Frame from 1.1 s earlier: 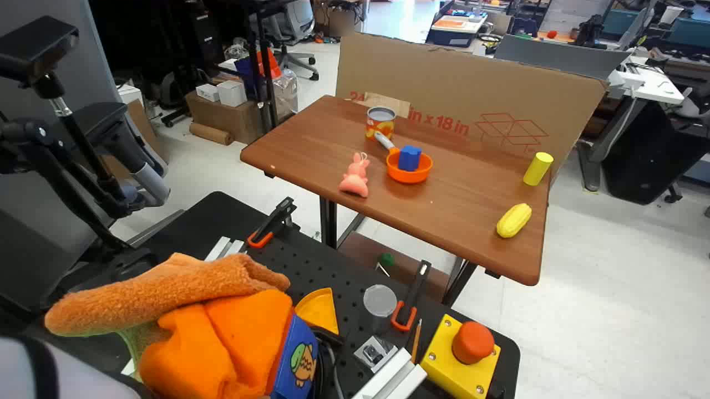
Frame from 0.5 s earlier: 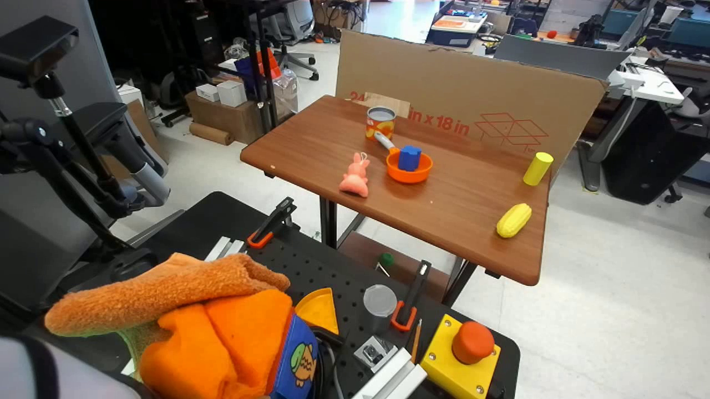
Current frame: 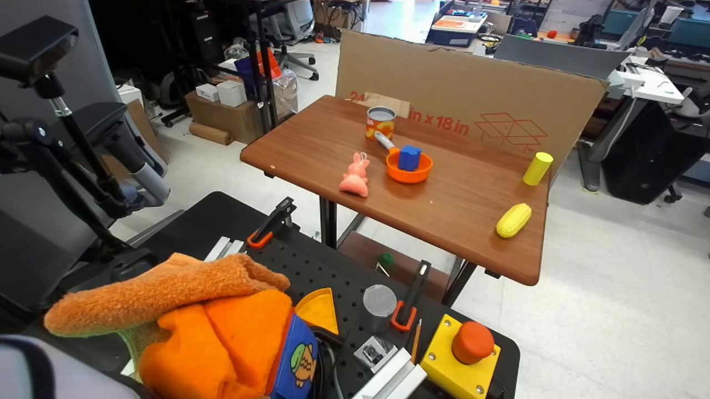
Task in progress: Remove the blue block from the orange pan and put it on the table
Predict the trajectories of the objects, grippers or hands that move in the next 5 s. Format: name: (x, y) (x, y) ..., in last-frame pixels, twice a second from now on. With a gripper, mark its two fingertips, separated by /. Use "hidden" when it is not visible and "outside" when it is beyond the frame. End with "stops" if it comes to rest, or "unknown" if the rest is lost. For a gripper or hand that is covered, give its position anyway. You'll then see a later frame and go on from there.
blue block: (409, 158) (409, 158) (409, 158) (409, 158) (409, 158) (408, 157) (407, 155) (405, 152) (400, 146) (408, 91) (446, 67)
gripper: outside outside (487, 81)/(424, 66) (470, 120)/(421, 104) (452, 141)/(409, 123) (440, 160)/(399, 142) (419, 165)/(389, 152) (411, 158)/(393, 152) (406, 152)/(388, 146) (415, 104)/(395, 97) (462, 27)/(439, 19)

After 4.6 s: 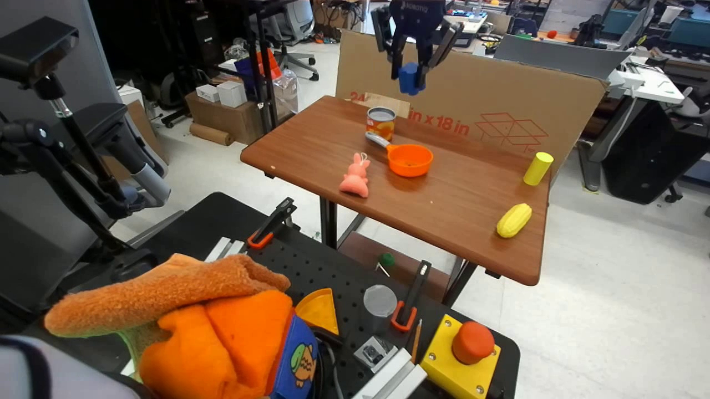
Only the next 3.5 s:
blue block: (410, 79) (455, 64) (500, 50) (493, 97) (483, 127) (474, 145) stops
gripper: (419, 85)/(398, 78) (477, 22)/(454, 14) (510, 57)/(489, 49) (499, 106)/(481, 98) (490, 138)/(473, 129) (479, 151)/(463, 143) (481, 143)/(453, 129) (484, 125)/(447, 109)

